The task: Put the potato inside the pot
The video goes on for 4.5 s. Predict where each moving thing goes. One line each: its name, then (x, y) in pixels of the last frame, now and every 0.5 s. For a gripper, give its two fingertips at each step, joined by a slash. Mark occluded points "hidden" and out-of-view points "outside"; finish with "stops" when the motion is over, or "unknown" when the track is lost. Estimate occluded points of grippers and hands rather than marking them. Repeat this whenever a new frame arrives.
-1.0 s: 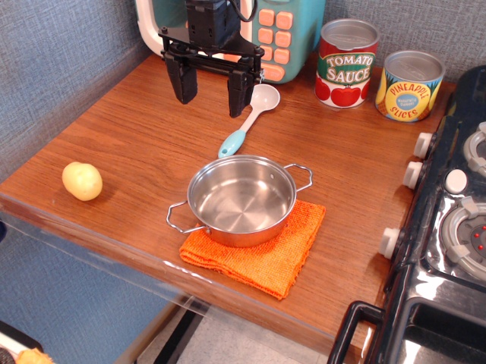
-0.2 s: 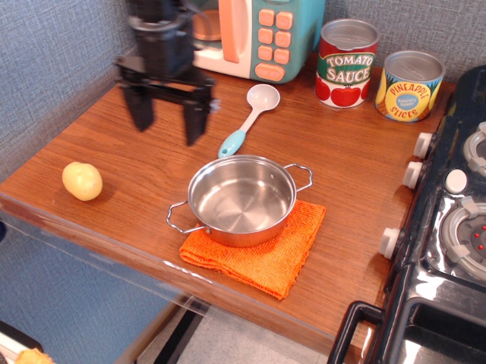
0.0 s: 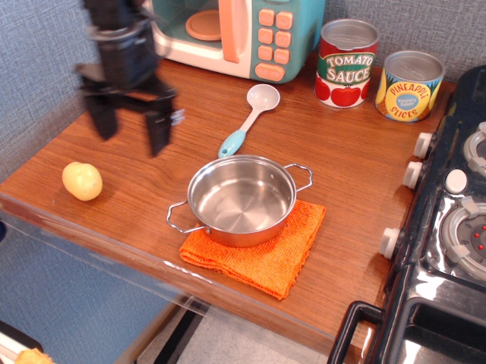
yellow potato: (82, 181) (82, 181) (82, 181) (79, 196) (81, 202) (129, 165) (228, 142) (232, 182) (226, 189) (226, 188)
black gripper: (108, 138)/(156, 154) (64, 161)/(115, 174) (59, 171)/(109, 181) (62, 190)/(103, 200) (74, 193)/(106, 202) (120, 153)/(155, 163) (218, 132)/(254, 141) (222, 140)/(264, 153) (204, 116)/(258, 130) (183, 103)/(236, 117)

